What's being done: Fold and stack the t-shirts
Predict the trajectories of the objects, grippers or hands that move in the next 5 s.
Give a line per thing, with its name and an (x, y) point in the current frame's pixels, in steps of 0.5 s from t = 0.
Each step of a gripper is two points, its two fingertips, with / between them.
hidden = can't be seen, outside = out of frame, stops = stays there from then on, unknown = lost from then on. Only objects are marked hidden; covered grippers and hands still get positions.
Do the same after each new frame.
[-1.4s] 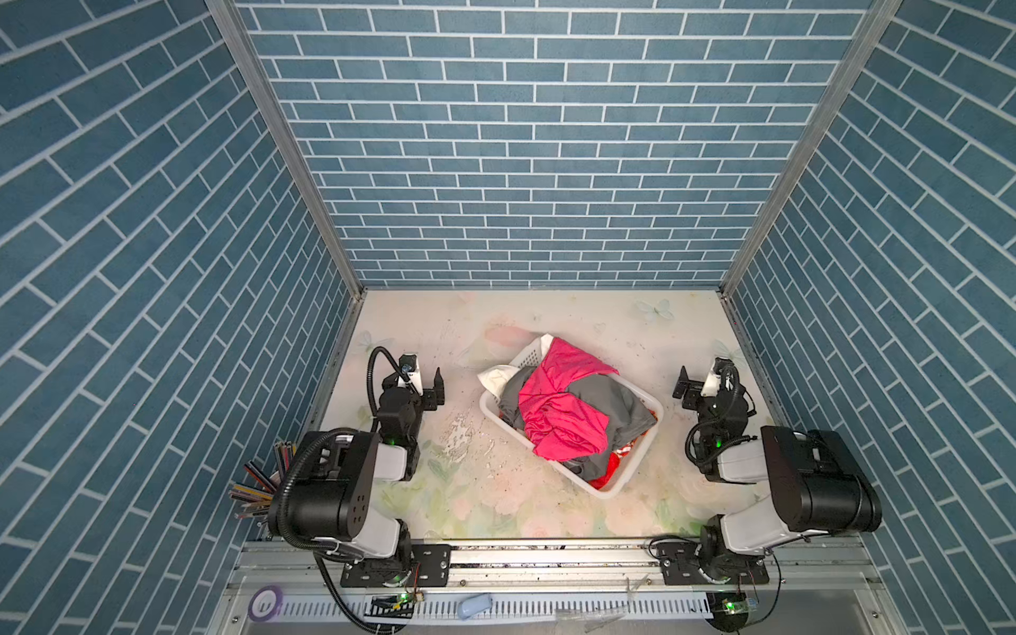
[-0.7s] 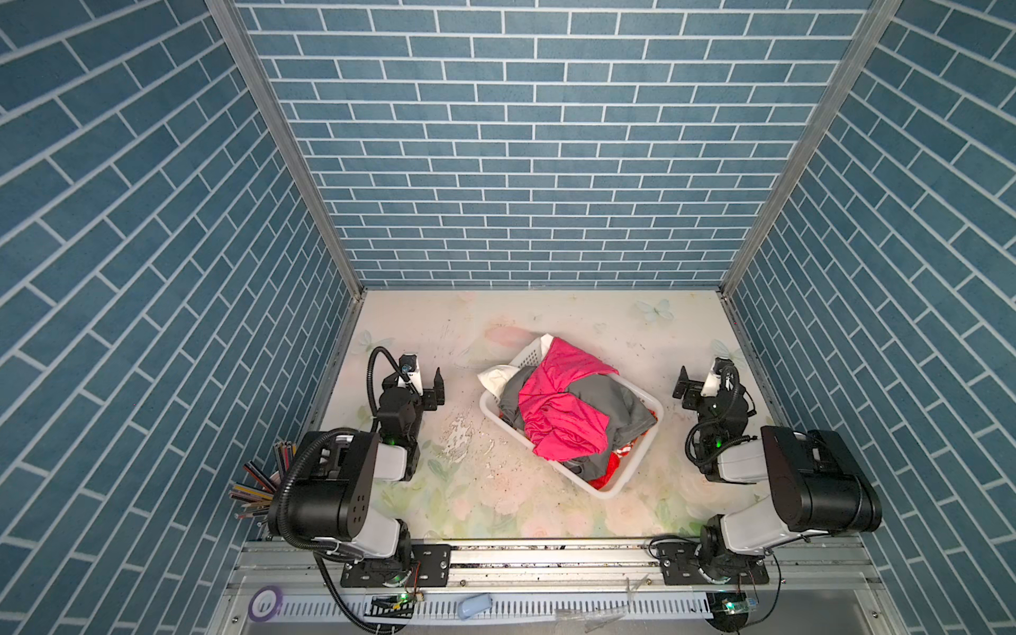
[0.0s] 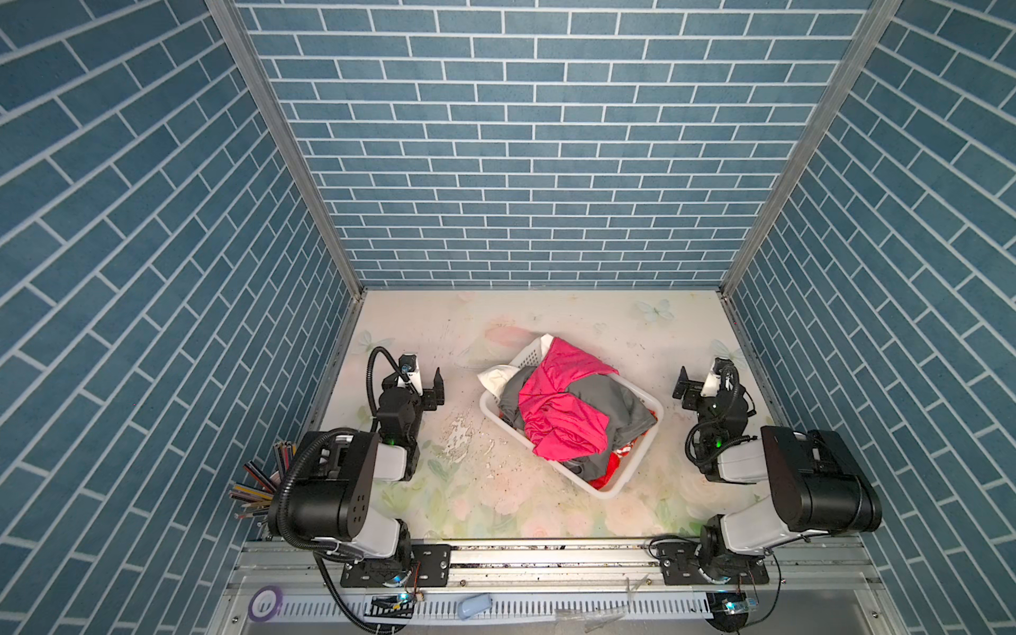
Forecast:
pink t-shirt: (562, 400) (562, 400) (562, 400) (563, 401) (591, 361) (605, 343) (614, 339) (630, 333) (702, 332) (719, 325) (708, 333)
white laundry basket: (571, 416) (571, 416) (571, 416) (571, 416) (595, 375) (606, 354) (606, 354) (624, 350) (700, 349) (716, 343) (713, 341)
gray t-shirt: (587, 416) (587, 416) (587, 416) (588, 416) (604, 378) (611, 359) (609, 359) (625, 352) (700, 343) (718, 338) (715, 339)
robot's left gripper: (404, 370)/(438, 370) (391, 355)/(426, 350) (422, 359)/(452, 344) (444, 380)/(473, 369) (480, 380)/(508, 372) (481, 355)/(509, 346) (453, 371)/(480, 360) (474, 377)/(499, 369) (505, 377)/(531, 371) (524, 368)/(552, 364) (539, 351)/(571, 350)
robot's right gripper: (684, 369)/(724, 376) (693, 362)/(735, 370) (615, 326)/(653, 318) (581, 374)/(601, 364) (627, 347)/(640, 345) (620, 313)/(661, 307) (540, 332)/(572, 330) (561, 339)/(566, 338) (648, 339)/(654, 337) (658, 332)/(664, 329) (648, 306)/(685, 301)

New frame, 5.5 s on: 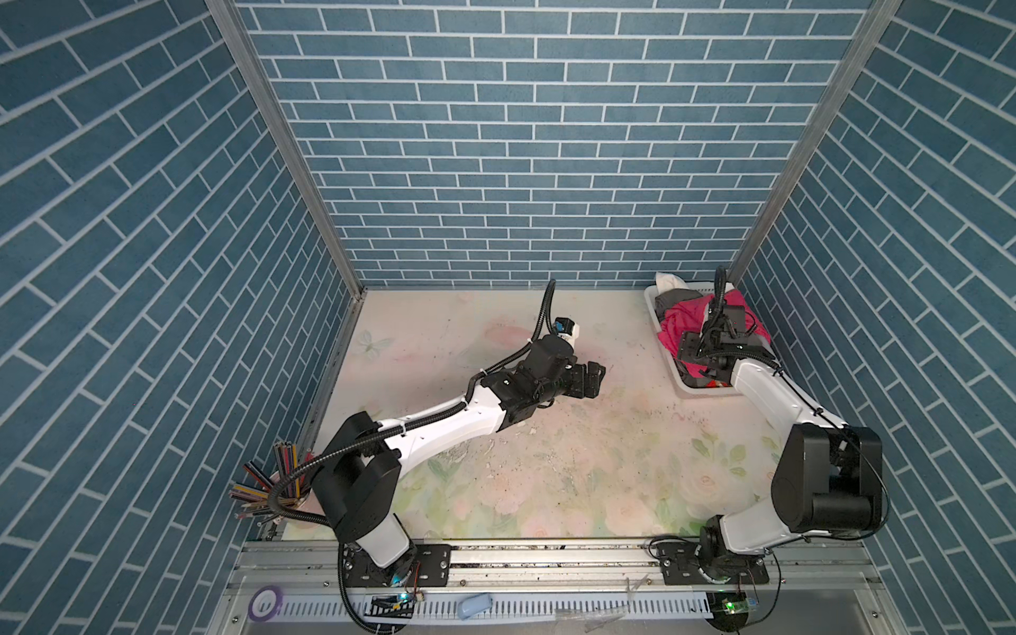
pink t-shirt: (708, 327) (709, 309) (683, 306) (603, 334) (534, 358) (535, 355) (536, 355) (548, 342) (569, 307) (548, 332) (537, 363)
robot's left gripper: (571, 365)/(605, 371) (569, 348)/(604, 357) (543, 319)/(580, 323) (462, 299)/(499, 293) (462, 321)/(495, 314) (482, 360)/(510, 351) (484, 369)/(512, 360) (489, 366)/(516, 357) (499, 362)/(524, 353) (471, 350)/(497, 340) (469, 361)/(494, 350)
robot's right gripper: (683, 343)/(712, 349) (700, 324)/(702, 324) (729, 217)/(730, 217) (624, 181)/(624, 181) (574, 314)/(596, 323) (553, 363)/(581, 363) (556, 356)/(564, 355) (581, 295)/(582, 295) (590, 183)/(591, 183) (536, 192)/(536, 191) (568, 280)/(581, 284)

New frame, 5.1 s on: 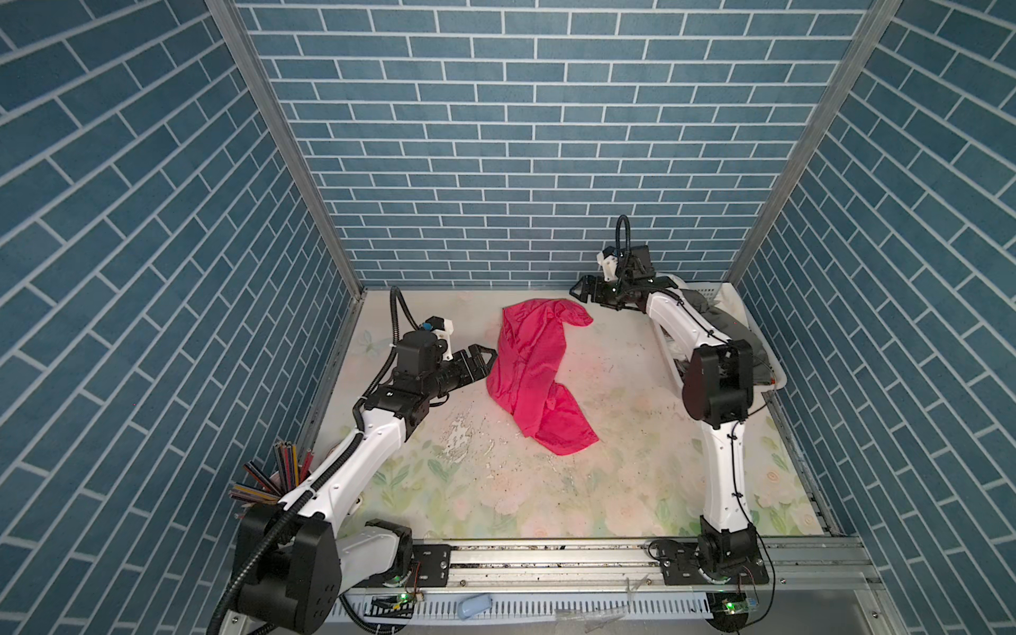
pink t-shirt: (537, 370) (537, 370) (537, 370) (537, 370) (544, 362) (557, 365) stops
robot's left gripper: (471, 364)/(496, 353) (491, 378)/(518, 368) (490, 384)/(517, 374) (488, 387)/(515, 377) (506, 373)/(535, 366) (509, 370)/(538, 371) (508, 381)/(526, 385) (513, 379)/(519, 380) (511, 374)/(518, 375) (517, 392)/(531, 396) (514, 395)/(520, 398)
robot's right gripper: (569, 290)/(591, 296) (556, 376)/(581, 373) (537, 410)/(557, 405) (536, 414)/(537, 414) (597, 356)/(598, 356) (613, 341)/(638, 342) (612, 364)/(644, 366) (606, 373)/(637, 375) (604, 375)/(635, 377) (604, 383)/(635, 384) (604, 387)/(636, 388)

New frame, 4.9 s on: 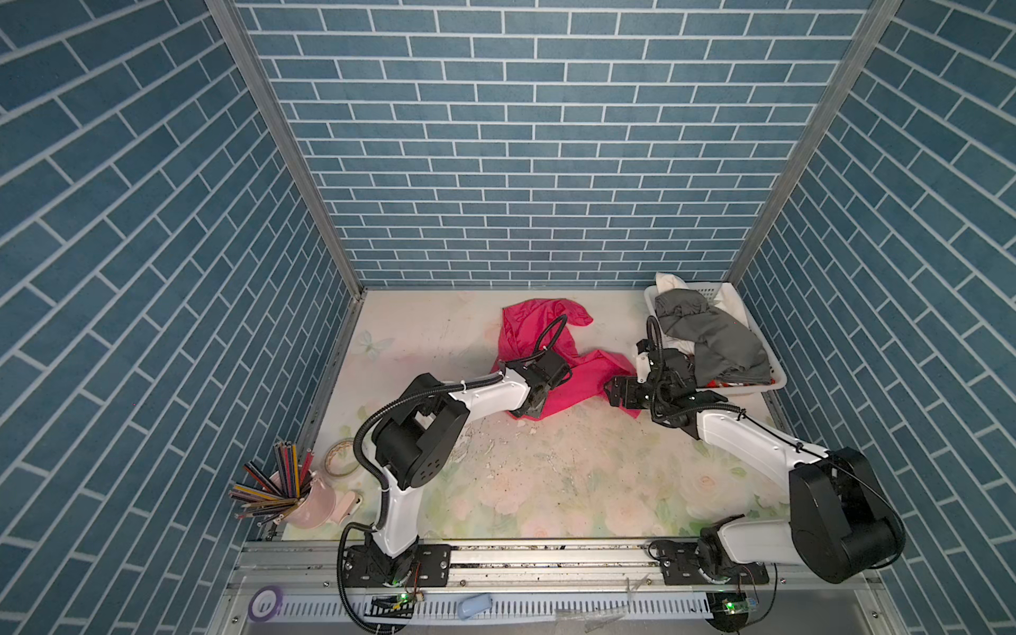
pink t-shirt: (557, 365) (557, 365) (534, 369) (515, 371) (508, 371) (501, 368) (501, 364) (498, 358) (500, 352) stops
robot's left gripper: (513, 397)/(522, 401) (515, 393)/(516, 393) (433, 360)/(434, 360) (426, 381)/(427, 380) (413, 370)/(414, 370) (401, 372)/(401, 372) (410, 368)/(410, 368) (416, 347)/(416, 346) (411, 355)/(426, 334) (426, 392)/(444, 370) (437, 408)/(450, 392)
robot's right gripper: (605, 387)/(636, 388) (604, 388)/(635, 389) (600, 387)/(631, 388) (609, 411)/(640, 414) (614, 417)/(622, 418) (662, 375)/(663, 375) (645, 400)/(646, 401) (633, 362)/(634, 362) (627, 345)/(634, 347) (608, 367)/(635, 372) (607, 380)/(633, 386)

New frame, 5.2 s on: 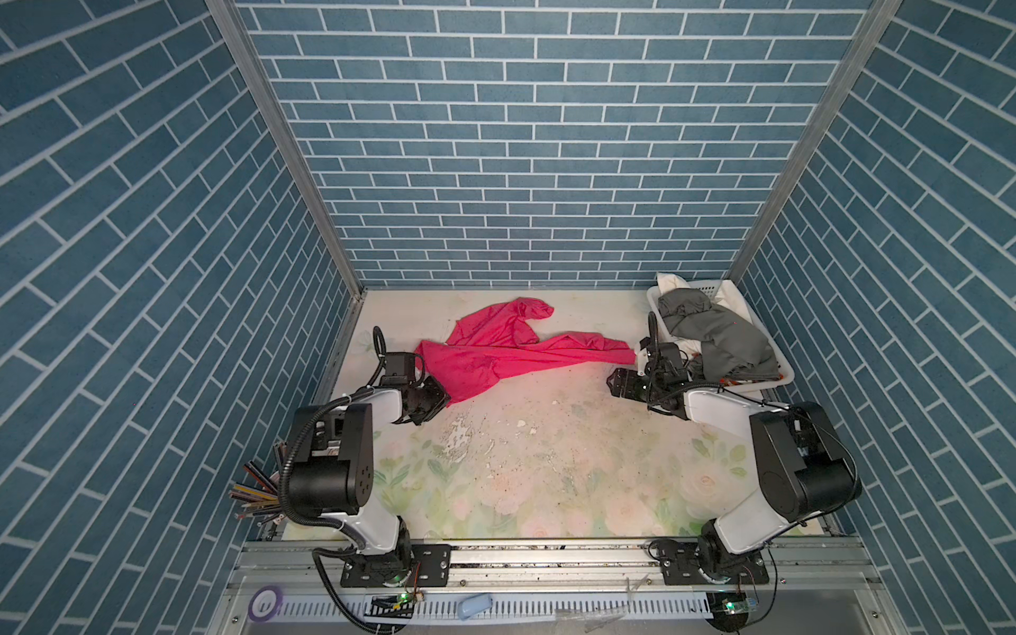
robot's left gripper: (445, 404)/(450, 398) (445, 400)/(445, 399) (445, 419)/(446, 418) (452, 432)/(452, 431) (453, 396)/(453, 396) (452, 372)/(453, 372) (454, 375)/(454, 375) (454, 382)/(455, 381) (456, 389)/(456, 389) (452, 383)/(452, 383) (454, 369)/(454, 369)
robot's right gripper: (607, 381)/(634, 387) (608, 380)/(634, 385) (611, 378)/(641, 386) (608, 383)/(637, 399) (587, 371)/(613, 391) (534, 381)/(554, 406) (548, 355)/(556, 382) (599, 350)/(603, 373) (612, 356)/(614, 363) (612, 357)/(621, 376) (552, 374)/(562, 399)

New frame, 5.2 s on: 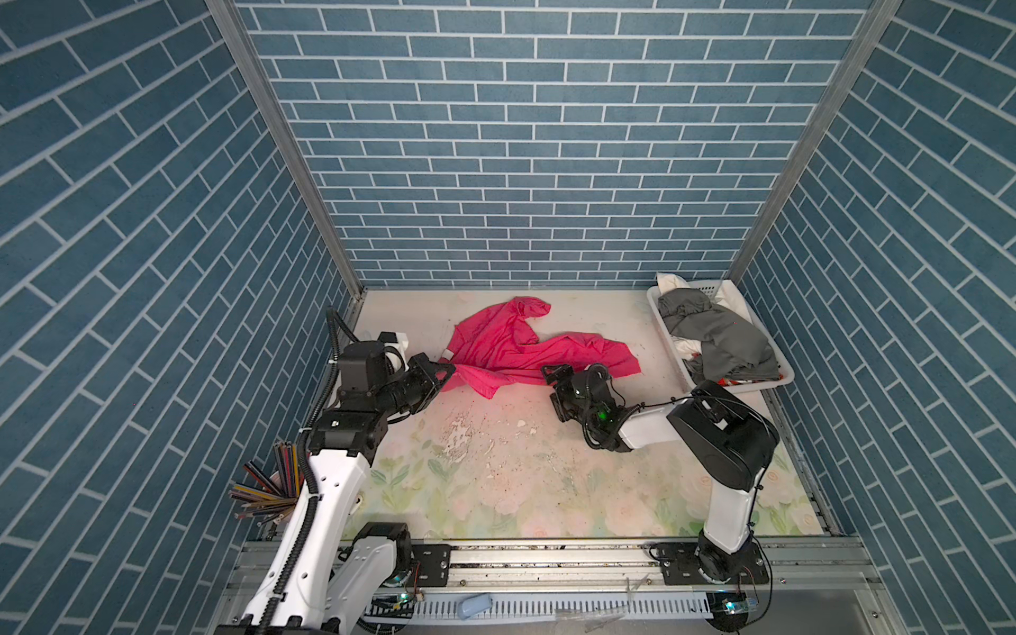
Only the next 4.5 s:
pink t-shirt: (522, 349) (522, 349) (521, 351) (519, 354) (519, 357) (521, 362) (522, 365) (523, 371) (525, 383) (529, 390)
robot's left gripper: (454, 368)/(455, 367) (456, 368)/(456, 368) (454, 371)/(454, 371) (443, 376)/(443, 376) (440, 383)/(440, 383) (432, 387)/(433, 386) (433, 391)/(433, 390) (434, 391)/(434, 390) (470, 421)/(470, 421) (460, 461)/(482, 445)
robot's right gripper: (544, 368)/(552, 394) (575, 350)/(574, 367) (606, 345)/(603, 363) (613, 359)/(613, 366) (625, 367)/(625, 367) (630, 400)/(636, 410) (636, 390)/(650, 408) (633, 398)/(633, 399) (662, 438)/(663, 439) (677, 435)/(678, 436)

